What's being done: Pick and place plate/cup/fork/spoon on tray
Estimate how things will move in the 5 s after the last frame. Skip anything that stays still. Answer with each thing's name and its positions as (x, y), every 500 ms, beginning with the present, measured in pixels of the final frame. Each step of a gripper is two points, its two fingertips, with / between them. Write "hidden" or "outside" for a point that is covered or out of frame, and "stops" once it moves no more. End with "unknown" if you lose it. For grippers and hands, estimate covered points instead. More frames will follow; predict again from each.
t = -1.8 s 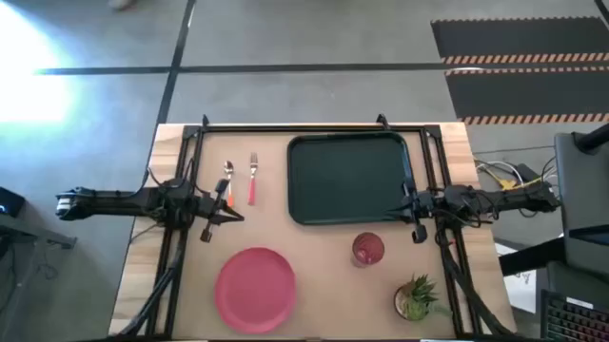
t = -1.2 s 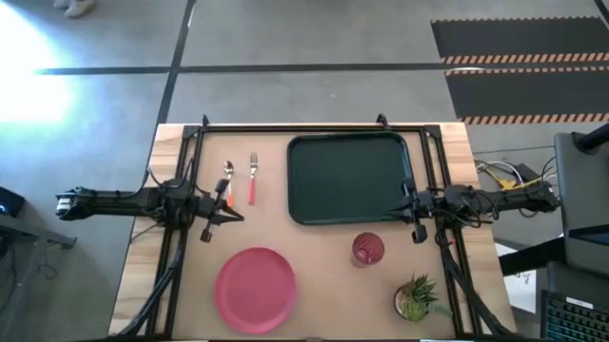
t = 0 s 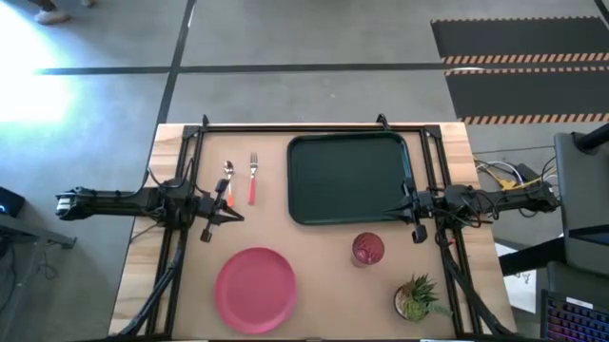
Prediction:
left gripper: (244, 219)/(244, 218) (244, 219)/(244, 218) (244, 219)/(244, 217) (243, 214)/(243, 212) (235, 206)/(235, 204) (221, 189)/(221, 187) (203, 170)/(203, 165) (201, 157)/(200, 146) (197, 156)/(198, 139) (190, 159)/(192, 141) (188, 160)/(190, 143)
right gripper: (384, 212)/(384, 215) (384, 212)/(384, 215) (384, 212)/(384, 215) (388, 205)/(388, 208) (389, 199)/(389, 202) (411, 182)/(411, 186) (434, 166)/(434, 169) (442, 145)/(443, 151) (414, 162)/(413, 171) (374, 196)/(376, 207) (362, 220)/(368, 229)

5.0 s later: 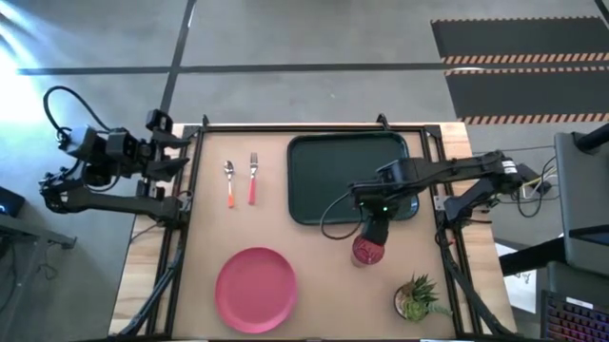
translucent red cup: (367, 250) (367, 250) (367, 250) (367, 250) (365, 247) (358, 222) (355, 159) (387, 129) (367, 144) (383, 145) (390, 134)
right gripper: (362, 220)/(368, 229) (360, 233)/(368, 240) (359, 235)/(366, 241) (358, 237)/(364, 242) (356, 236)/(361, 239) (352, 211)/(357, 214) (351, 146)/(356, 149) (384, 119)/(389, 123) (367, 132)/(372, 136) (377, 133)/(382, 137) (383, 123)/(388, 126)

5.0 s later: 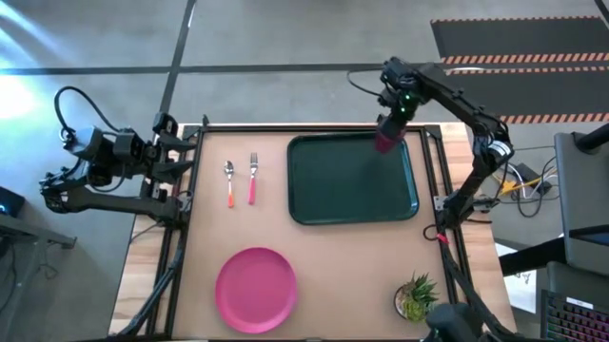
left gripper: (193, 163)/(196, 145) (194, 163)/(197, 146) (194, 163)/(197, 146) (194, 163)/(197, 146) (199, 164)/(201, 147) (226, 165)/(223, 153) (245, 170)/(238, 161) (252, 179)/(243, 172) (255, 182)/(245, 176) stops
right gripper: (383, 123)/(388, 126) (383, 128)/(388, 132) (383, 132)/(389, 136) (381, 128)/(391, 135) (381, 119)/(390, 127) (376, 106)/(378, 114) (370, 104)/(368, 112) (362, 119)/(361, 128) stops

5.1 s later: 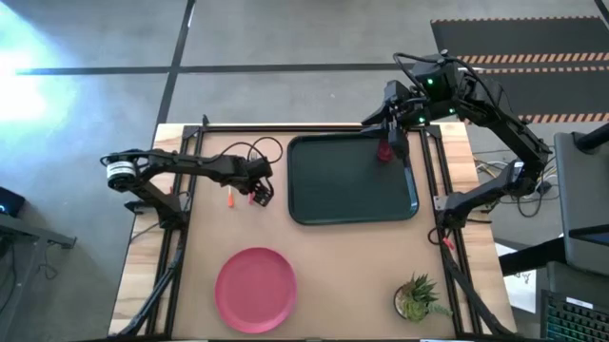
fork with pink handle: (252, 179) (252, 178) (252, 178) (252, 178) (252, 178) (258, 177) (268, 168) (285, 145) (305, 179) stops
left gripper: (259, 185)/(247, 181) (257, 184)/(248, 180) (255, 183)/(248, 180) (255, 183)/(249, 181) (254, 184)/(249, 182) (257, 183)/(253, 181) (267, 176)/(264, 173) (286, 161)/(285, 158) (306, 188)/(304, 185) stops
right gripper: (362, 123)/(361, 132) (362, 123)/(361, 132) (362, 123)/(361, 132) (362, 123)/(361, 132) (362, 123)/(361, 132) (362, 123)/(361, 132) (362, 123)/(361, 132) (362, 123)/(361, 132) (365, 130)/(365, 139) (366, 134)/(367, 143) (367, 137)/(368, 146)

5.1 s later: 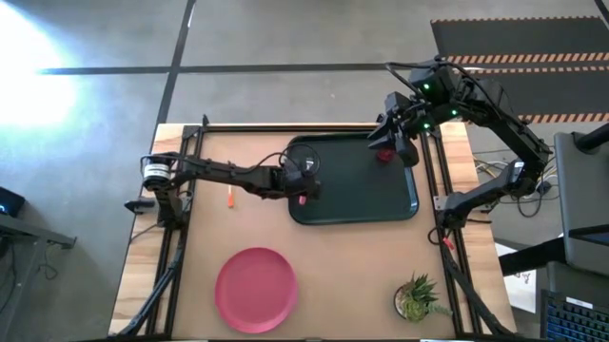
fork with pink handle: (306, 181) (312, 184) (317, 187) stops
left gripper: (308, 189)/(304, 186) (315, 191)/(311, 184) (321, 192)/(317, 182) (324, 188)/(319, 177) (309, 168)/(303, 158) (270, 147)/(264, 137) (247, 141)/(240, 132) (241, 141)/(235, 131) (239, 140)/(232, 131) stops
right gripper: (367, 138)/(368, 147) (368, 138)/(369, 148) (369, 139)/(370, 148) (374, 143)/(374, 152) (369, 154)/(366, 162) (346, 177)/(343, 186) (321, 194)/(323, 202) (314, 194)/(319, 201) stops

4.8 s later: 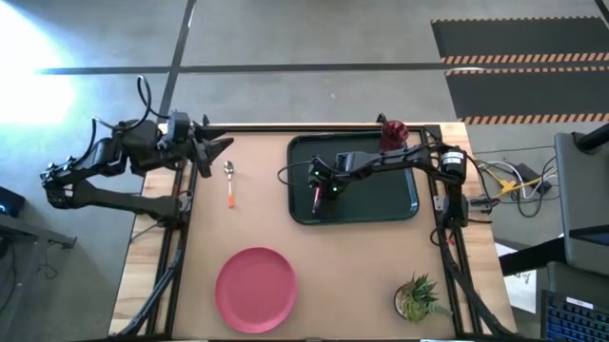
left gripper: (234, 139)/(227, 130) (234, 139)/(227, 130) (234, 139)/(227, 130) (236, 141)/(229, 131) (244, 158)/(237, 149) (252, 176)/(245, 167) (257, 201)/(250, 191) (266, 212)/(259, 201) (280, 204)/(276, 195) (294, 204)/(296, 194) (300, 204)/(307, 196)
right gripper: (315, 193)/(324, 198) (310, 196)/(319, 199) (315, 194)/(324, 198) (317, 181)/(324, 189) (348, 161)/(352, 167) (378, 140)/(380, 144) (376, 143)/(376, 147) (371, 150)/(371, 154) (375, 146)/(375, 150) (376, 140)/(376, 144) (377, 137)/(377, 141)

